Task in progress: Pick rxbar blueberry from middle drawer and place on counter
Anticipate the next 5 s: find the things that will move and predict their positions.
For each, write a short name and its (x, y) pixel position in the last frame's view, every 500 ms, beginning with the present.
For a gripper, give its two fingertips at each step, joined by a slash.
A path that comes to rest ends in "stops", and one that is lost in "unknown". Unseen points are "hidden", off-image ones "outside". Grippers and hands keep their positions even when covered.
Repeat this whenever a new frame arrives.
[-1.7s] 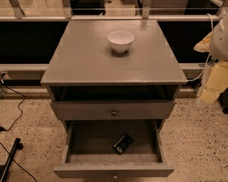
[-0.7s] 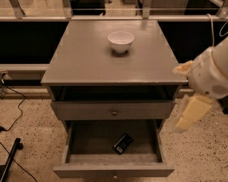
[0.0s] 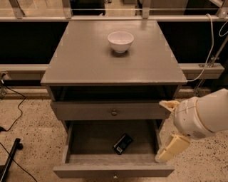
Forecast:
robot gripper with yellow fingers: (159, 103)/(157, 160) (150, 99)/(156, 152) (146, 102)/(159, 150) (143, 109)/(163, 152) (141, 115)/(167, 154) (140, 119)/(170, 154) (139, 124)/(173, 154) (137, 127)/(173, 153) (131, 129)/(166, 151) (125, 132)/(159, 149) (120, 133)/(153, 148)

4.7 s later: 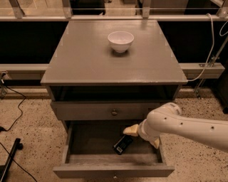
robot gripper with yellow fingers: (123, 132)/(157, 148) (119, 133)/(151, 148) (114, 133)/(146, 147) (112, 134)/(141, 148) (112, 135)/(141, 149) (112, 136)/(140, 151) (113, 138)/(136, 150) (116, 141)/(132, 150) (118, 142)/(130, 150) stops

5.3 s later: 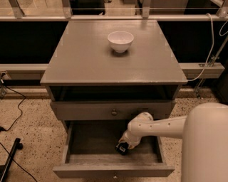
dark blue rxbar snack bar: (125, 144) (124, 141) (123, 138) (143, 144) (162, 143) (174, 125) (186, 107) (189, 90) (175, 75) (161, 60) (151, 56)
robot gripper with yellow fingers: (119, 141)/(129, 148) (120, 138)/(128, 146) (120, 135)/(127, 144) (140, 140)/(147, 150) (160, 140)/(166, 150) (172, 122)/(180, 132) (183, 104)/(193, 114) (186, 87)/(198, 97) (171, 72)/(184, 81) (156, 56)/(170, 65) (144, 53)/(159, 60)

